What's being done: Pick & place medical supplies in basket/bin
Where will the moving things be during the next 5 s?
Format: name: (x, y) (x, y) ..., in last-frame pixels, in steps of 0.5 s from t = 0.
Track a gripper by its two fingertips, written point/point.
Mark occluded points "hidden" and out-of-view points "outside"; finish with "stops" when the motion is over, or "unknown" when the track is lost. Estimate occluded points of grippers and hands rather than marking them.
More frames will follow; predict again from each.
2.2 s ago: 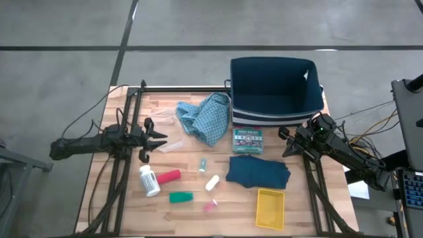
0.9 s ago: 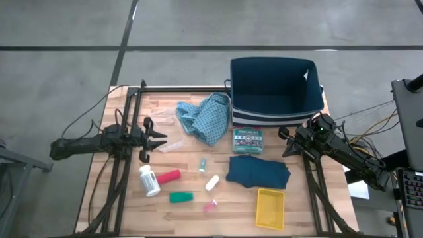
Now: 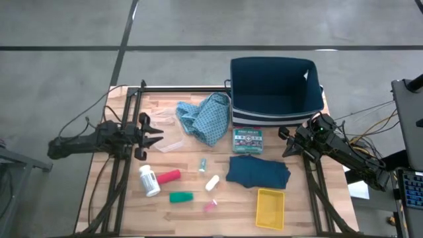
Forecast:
robot's left gripper: (164, 132)/(163, 138) (170, 131)/(170, 137) (181, 136)/(180, 142) (189, 146)/(188, 152) (194, 161)/(194, 167) (204, 171)/(204, 177) (215, 179)/(215, 186) (216, 182)/(216, 188) (215, 182)/(216, 188) (216, 181)/(217, 188) (211, 177)/(216, 188)

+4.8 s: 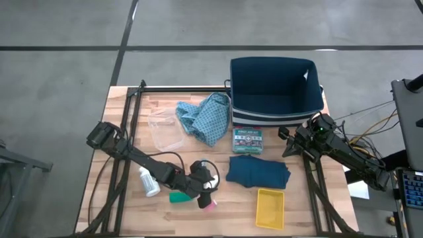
white gauze roll: (212, 182) (212, 182) (212, 182) (212, 182) (212, 182) (212, 182) (213, 182) (213, 182) (213, 180) (209, 169) (194, 153)
robot's left gripper: (214, 179)/(217, 189) (209, 174)/(215, 188) (209, 174)/(215, 189) (209, 178)/(216, 192) (208, 177)/(215, 191) (209, 180)/(213, 190) (210, 182)/(212, 188) (210, 183)/(212, 187) (211, 180)/(213, 184) (206, 169)/(208, 173) (191, 153)/(194, 158)

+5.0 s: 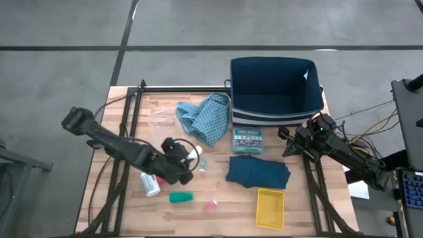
white gauze roll: (194, 153) (181, 142) (172, 133) (167, 133) (167, 135) (168, 136) (168, 138) stops
robot's left gripper: (191, 153)/(194, 158) (175, 138)/(178, 142) (166, 129)/(170, 133) (163, 134)/(167, 137) (163, 136)/(167, 139) (164, 136)/(168, 139) (165, 136)/(169, 139) (164, 135)/(171, 140) (163, 134)/(172, 141) (164, 132)/(172, 139) (166, 131)/(174, 139)

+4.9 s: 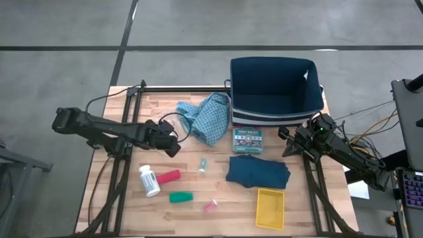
robot's left gripper: (165, 131)/(173, 139) (169, 139)/(176, 149) (166, 156)/(173, 166) (165, 161)/(171, 171) (167, 164)/(173, 174) (167, 169)/(173, 179) stops

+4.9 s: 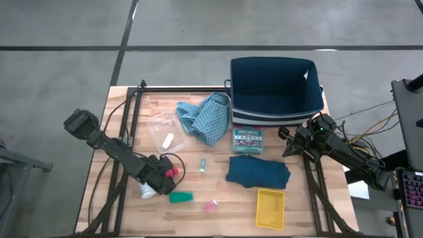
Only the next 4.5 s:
red bandage roll: (167, 175) (167, 175) (169, 175) (172, 172) (173, 157) (171, 142) (169, 133) (168, 128) hidden (166, 130)
robot's left gripper: (166, 170)/(172, 179) (167, 172)/(171, 178) (169, 174)/(172, 179) (173, 170)/(176, 176) (173, 152)/(177, 158) (170, 139)/(175, 144) (167, 129)/(172, 134) (162, 124)/(167, 129) stops

